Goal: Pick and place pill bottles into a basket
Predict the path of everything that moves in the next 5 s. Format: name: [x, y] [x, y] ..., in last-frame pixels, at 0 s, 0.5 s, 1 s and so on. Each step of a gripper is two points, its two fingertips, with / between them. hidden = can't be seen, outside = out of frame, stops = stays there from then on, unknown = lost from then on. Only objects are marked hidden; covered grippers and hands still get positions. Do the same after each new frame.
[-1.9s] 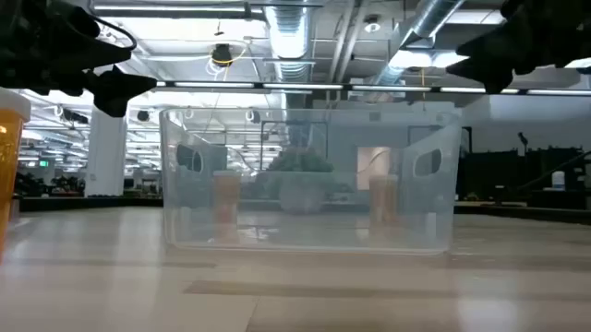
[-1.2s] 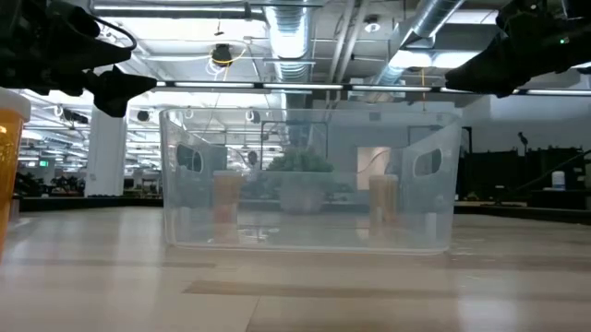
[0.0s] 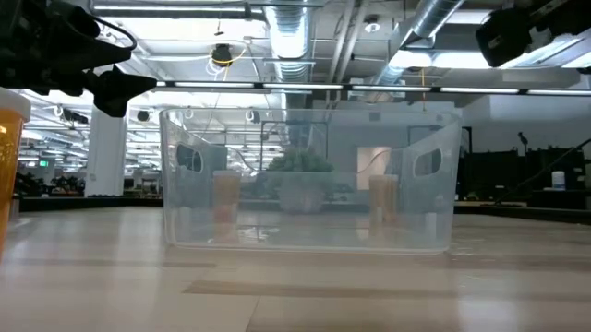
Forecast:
orange pill bottle: hidden hidden hidden hidden hidden hidden hidden hidden hidden [348, 3] [330, 65]
robot's right gripper: outside/[494, 14] outside/[580, 19] outside outside outside outside outside outside outside outside [338, 50]/[324, 66]

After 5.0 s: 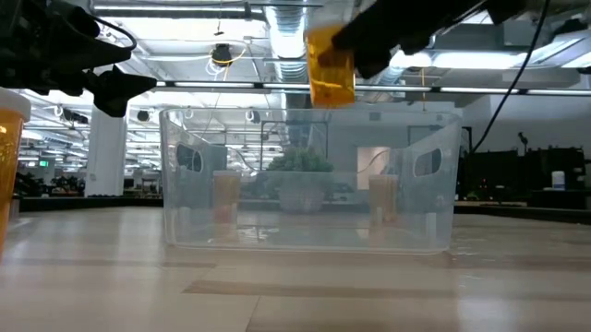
clear plastic basket: [309, 179] [309, 179] [309, 179] [334, 182] [344, 183] stops
orange pill bottle: [330, 63] [337, 101] [344, 128] [349, 168] [350, 186] [355, 189] stops
robot's right gripper: [339, 46]/[324, 61] [341, 83]/[333, 99] [348, 110]/[343, 126] [352, 163]/[347, 173] [348, 162]/[342, 173] [344, 155]/[335, 165] [284, 76]/[283, 92] [307, 31]/[311, 48] [356, 57]/[365, 71] [402, 133]/[420, 138] [412, 157]/[428, 160]

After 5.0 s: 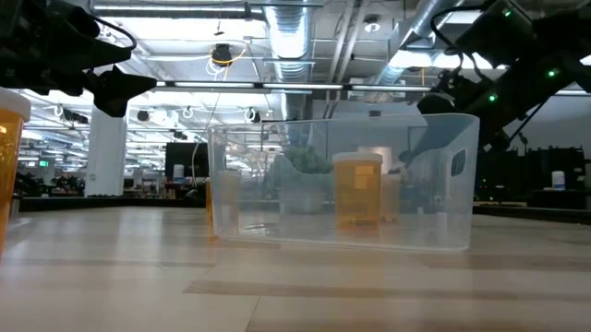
robot's right gripper: [412, 157]/[428, 160] [401, 163]/[417, 168] [397, 160]/[413, 166] [392, 154]/[409, 163] [393, 159]/[408, 167] [386, 184]/[401, 187] [372, 190]/[388, 190] [366, 187]/[381, 188] [364, 184]/[377, 184] [363, 184]/[374, 186] [361, 179]/[369, 181]

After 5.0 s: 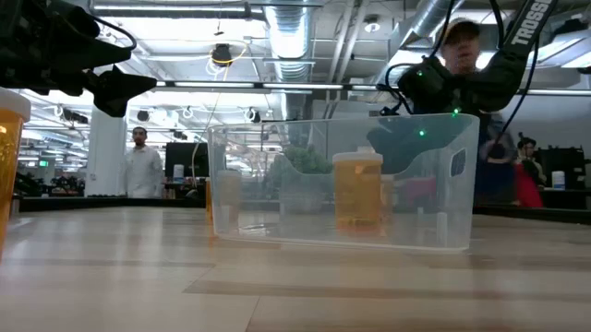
large orange pill bottle: [379, 196] [378, 194] [377, 192] [353, 193] [330, 194] [322, 195] stops
robot's right gripper: [361, 179]/[369, 181] [358, 179]/[366, 181] [346, 166]/[353, 169] [346, 127]/[351, 131] [355, 119]/[359, 123] [355, 119]/[359, 124] [338, 141]/[351, 151] [319, 164]/[335, 169] [315, 170]/[330, 175] [316, 171]/[331, 177] [309, 179]/[325, 183]

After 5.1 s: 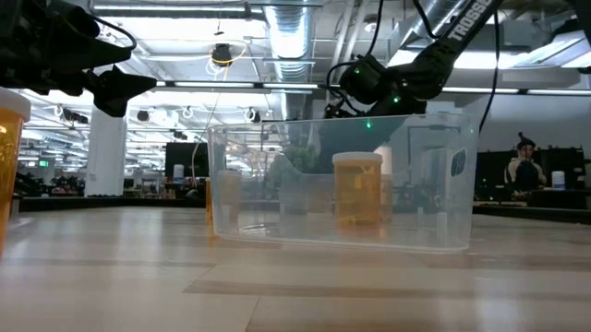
large orange pill bottle: [322, 195] [322, 195] [319, 178] [313, 149] [307, 121] [324, 65] [344, 34] [388, 49] [418, 46] [415, 67] [438, 89]
robot's right gripper: [310, 179]/[325, 182] [314, 181]/[324, 184] [314, 180]/[320, 183] [309, 162]/[314, 167] [308, 98]/[311, 111] [327, 39]/[325, 62] [346, 3]/[338, 36] [380, 10]/[370, 49] [404, 12]/[395, 57] [394, 42]/[395, 83] [411, 60]/[416, 103]

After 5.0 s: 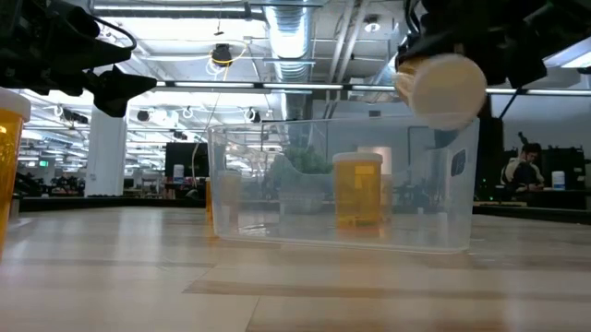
large orange pill bottle: [438, 89] [429, 137] [421, 185] [419, 195] stops
robot's right gripper: [411, 60]/[416, 103] [407, 67]/[415, 117] [401, 63]/[414, 135] [349, 56]/[357, 115] [361, 104]/[372, 124] [383, 134]/[399, 138] [398, 168]/[413, 171] [391, 171]/[403, 175] [383, 168]/[396, 174] [379, 197]/[391, 199] [364, 201]/[377, 201]

